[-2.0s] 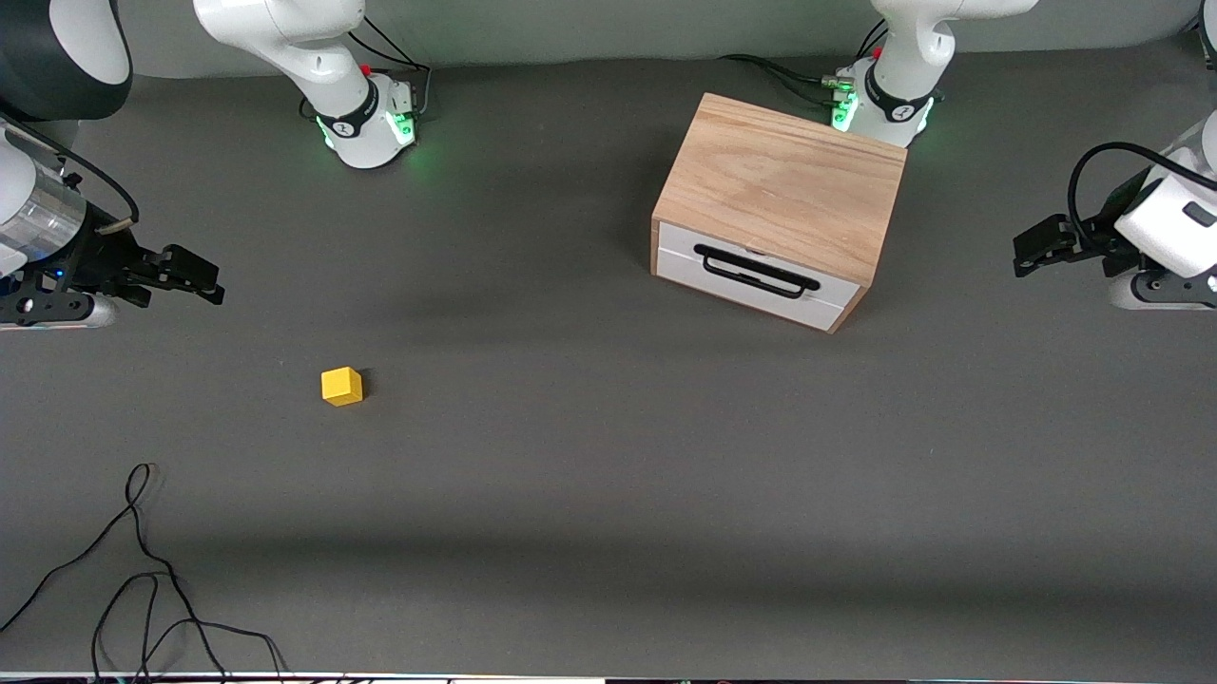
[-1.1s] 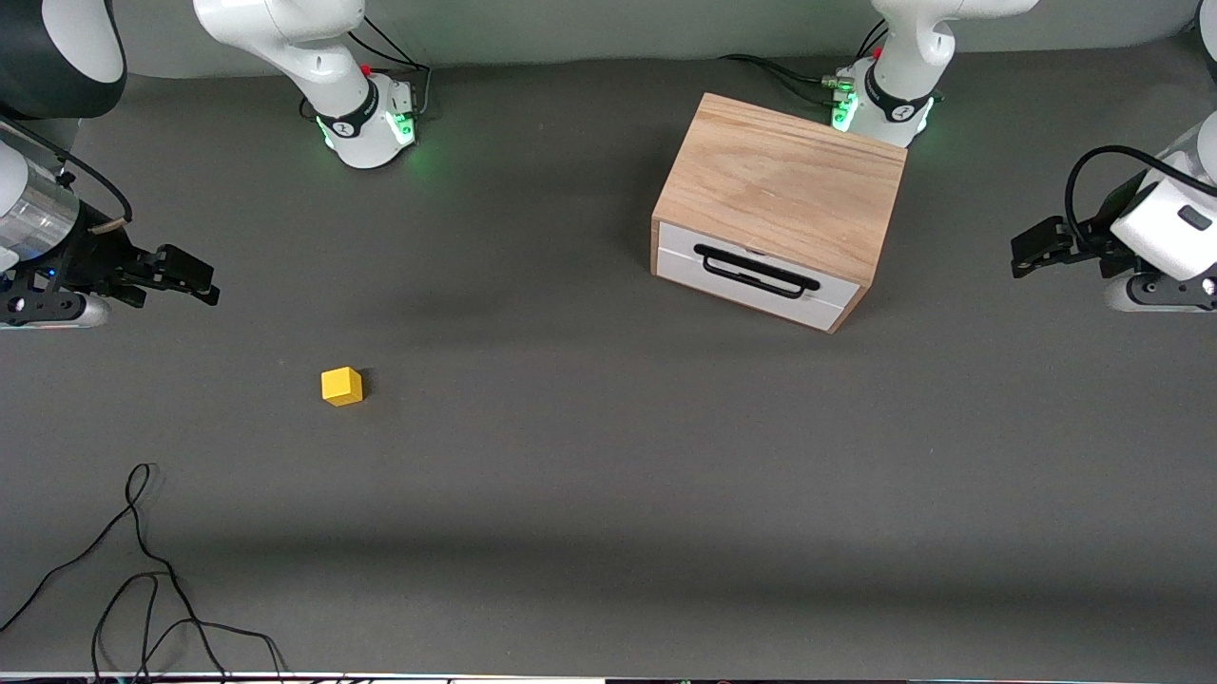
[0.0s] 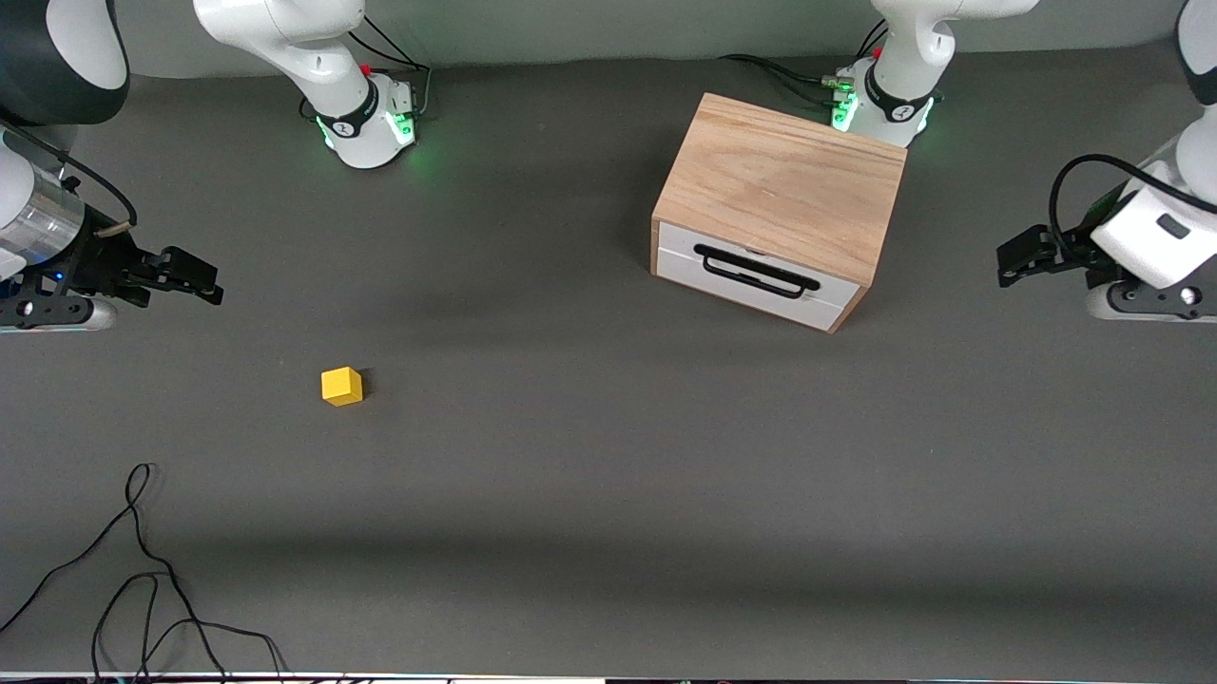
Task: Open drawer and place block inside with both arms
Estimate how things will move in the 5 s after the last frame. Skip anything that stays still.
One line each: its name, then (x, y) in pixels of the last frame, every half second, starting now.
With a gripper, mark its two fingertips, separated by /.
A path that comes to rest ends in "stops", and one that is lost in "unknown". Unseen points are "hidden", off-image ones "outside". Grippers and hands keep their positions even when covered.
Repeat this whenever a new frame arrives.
robot's left gripper: (1000, 278)/(1082, 280) (878, 281)/(952, 267) (840, 283)/(910, 261) (840, 283)/(910, 261) (816, 287)/(881, 258) (815, 289)/(879, 258) (815, 289)/(879, 258) (812, 296)/(872, 261) stops
robot's right gripper: (150, 300)/(216, 298) (153, 301)/(219, 299) (158, 302)/(224, 300) (157, 299)/(222, 297) (150, 298)/(216, 297) (148, 299)/(213, 298) (134, 303)/(199, 305) (117, 310)/(182, 313) (118, 311)/(183, 314) stops

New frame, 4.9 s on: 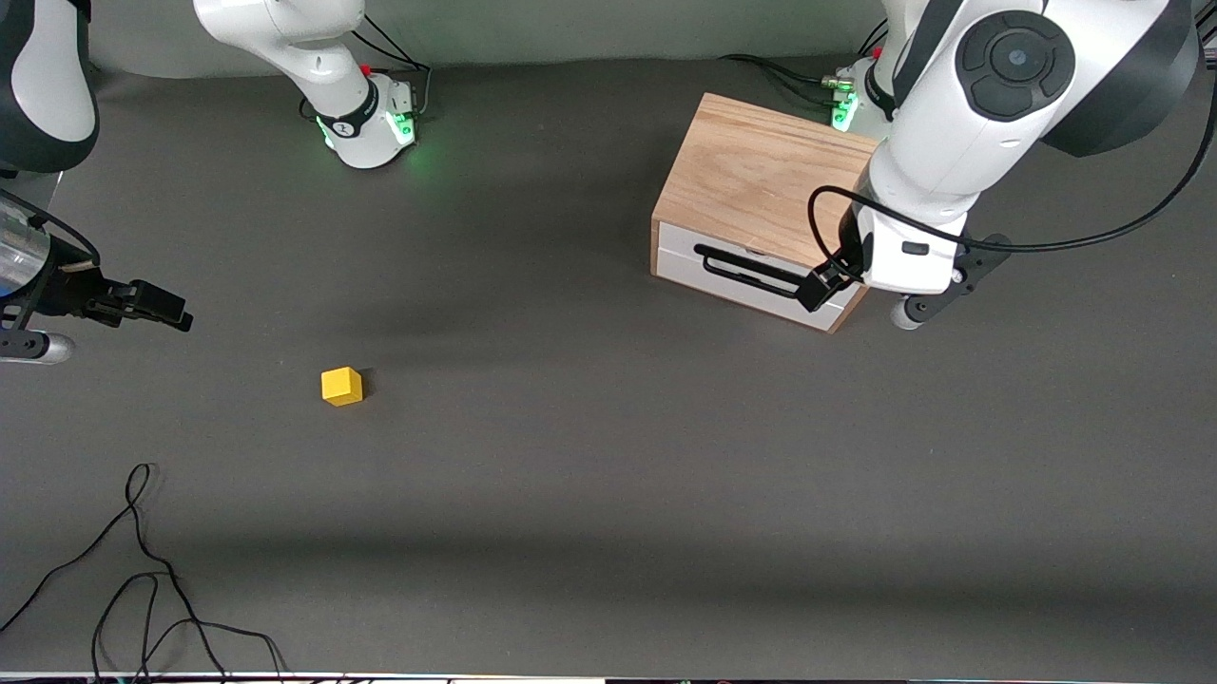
robot's left gripper: (809, 301)/(864, 260) (808, 303)/(862, 261) (757, 308)/(795, 255) (762, 312)/(798, 258) (750, 317)/(782, 263) (735, 332)/(762, 280) (739, 327)/(764, 277) (732, 322)/(756, 274) stops

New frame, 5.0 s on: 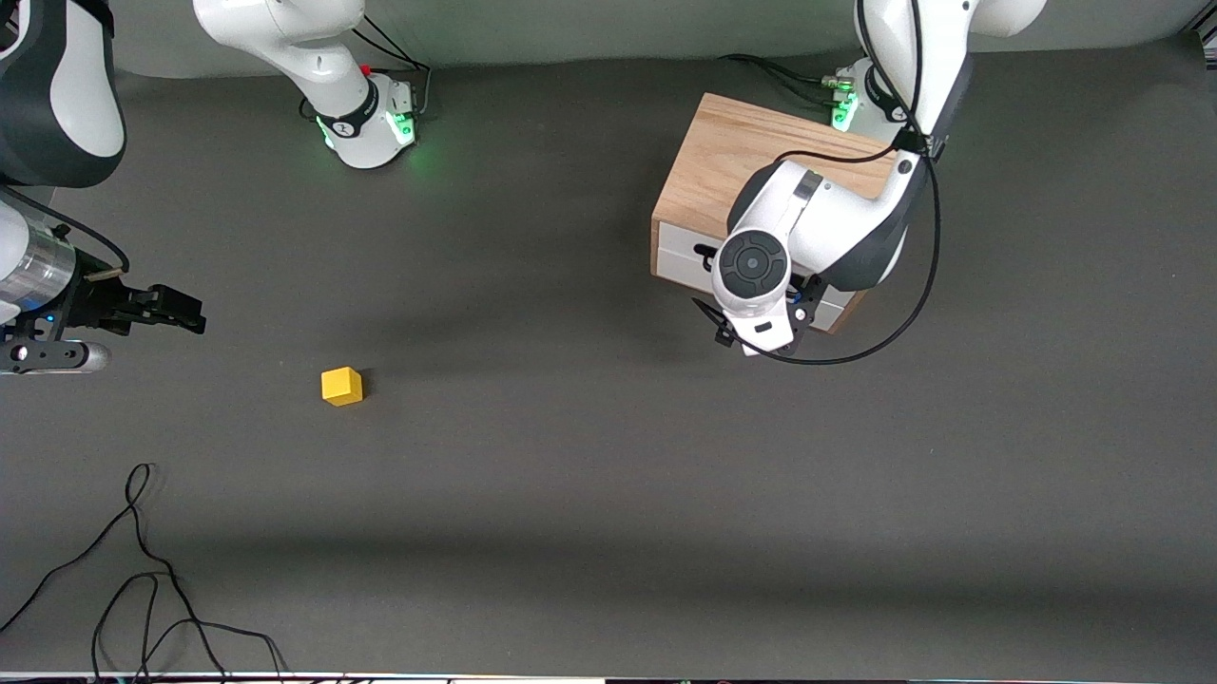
wooden drawer with white front and black handle: (776, 228) (776, 228) (776, 228) (776, 228) (776, 228) (776, 228) (776, 229) (773, 236) (764, 255) (758, 269) (755, 277)
robot's left gripper: (730, 324)/(753, 276) (730, 324)/(753, 275) (730, 324)/(753, 275) (730, 324)/(753, 275) (730, 324)/(753, 276) (730, 324)/(753, 275) (729, 326)/(752, 278) (722, 338)/(745, 290) (716, 360)/(739, 312) (712, 383)/(734, 334) (710, 386)/(732, 337)

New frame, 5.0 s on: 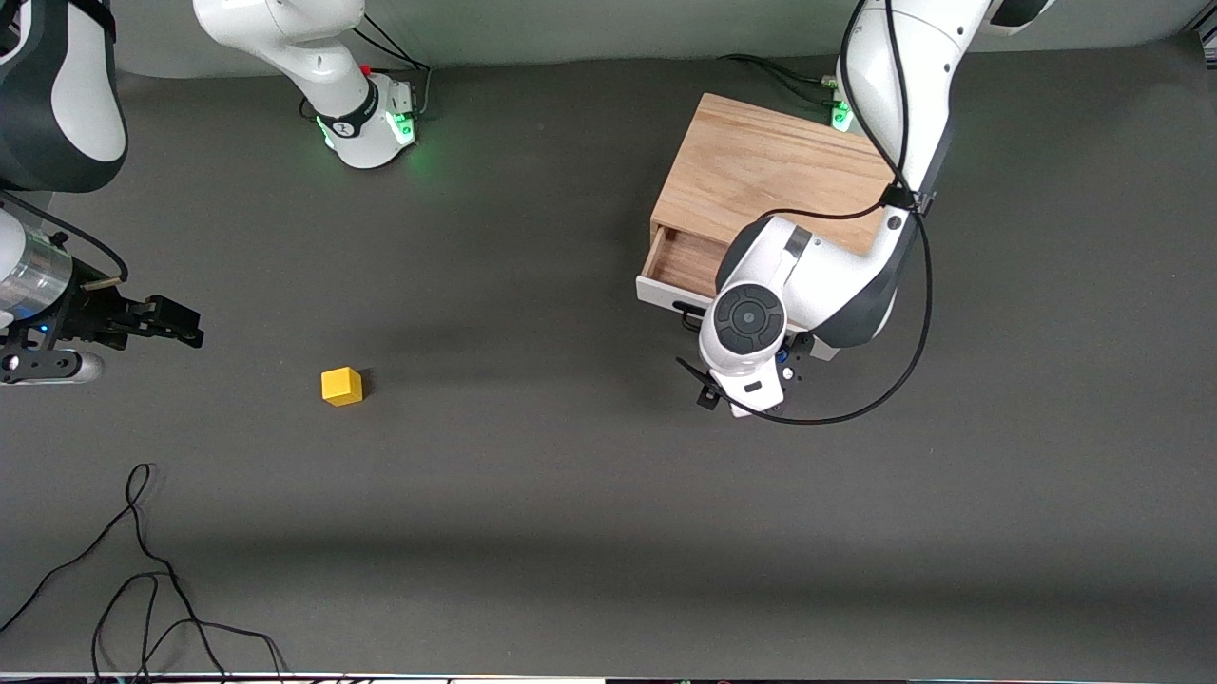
wooden drawer with white front and black handle: (755, 277) (750, 286) (745, 295) (736, 312) stops
robot's left gripper: (710, 386)/(732, 337) (705, 393)/(727, 344) (698, 406)/(721, 357) (684, 429)/(707, 380) (682, 435)/(705, 386) (694, 433)/(720, 382) (791, 403)/(833, 353) (951, 334)/(1019, 306) (1009, 290)/(1087, 283) (1029, 280)/(1112, 280) (1027, 280)/(1110, 281)
robot's right gripper: (128, 341)/(197, 340) (132, 344)/(201, 342) (134, 344)/(202, 342) (132, 344)/(201, 343) (131, 344)/(199, 343) (131, 344)/(199, 343) (130, 344)/(198, 343) (117, 347)/(187, 345) (107, 347)/(178, 346) (100, 347)/(172, 346) (97, 341)/(170, 339)

